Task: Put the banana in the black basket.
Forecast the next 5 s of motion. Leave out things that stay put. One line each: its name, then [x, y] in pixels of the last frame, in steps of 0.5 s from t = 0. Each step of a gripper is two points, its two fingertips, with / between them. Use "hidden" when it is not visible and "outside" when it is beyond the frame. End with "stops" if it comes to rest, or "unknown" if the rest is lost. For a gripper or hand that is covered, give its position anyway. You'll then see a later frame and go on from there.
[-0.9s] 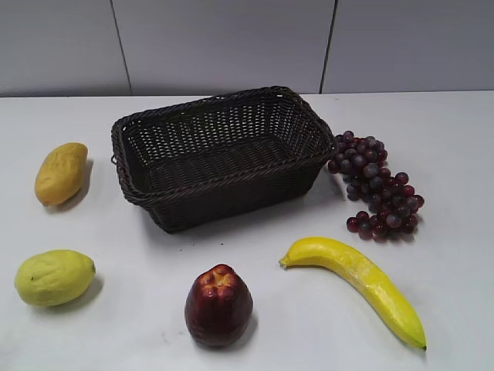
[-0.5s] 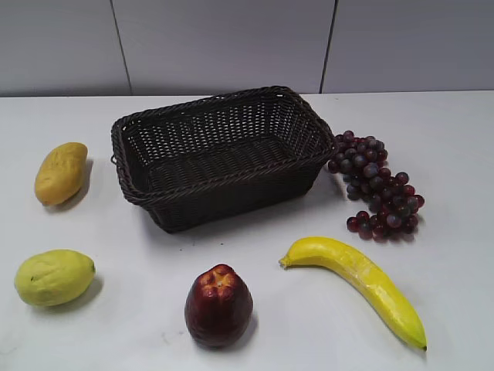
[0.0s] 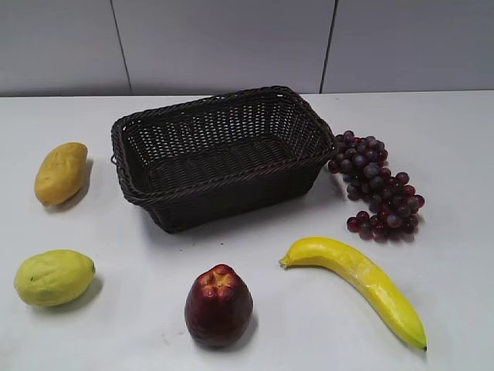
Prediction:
yellow banana: [363, 281] [363, 281] [363, 281] [363, 281] [363, 281] [363, 281] [363, 275] [381, 258] [306, 105] [246, 86] [224, 142]
black robot gripper: outside outside outside [383, 228]/[429, 231] [362, 250]/[398, 248] [341, 272]/[366, 264] [346, 274]/[369, 262] [361, 259]/[381, 240] [290, 110]/[313, 93] [247, 105]/[262, 88] [233, 143]/[245, 131]

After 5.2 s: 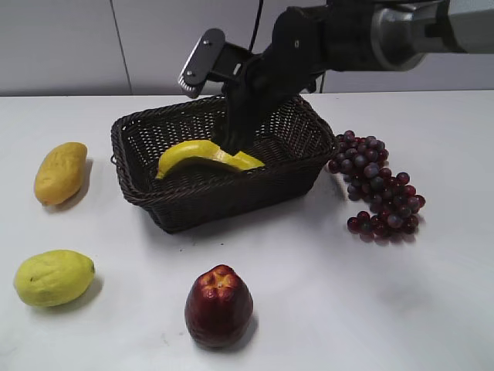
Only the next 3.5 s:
black robot gripper: [228, 155]/[240, 145] [281, 114]/[293, 107] [420, 112]/[430, 104] outside outside outside outside outside

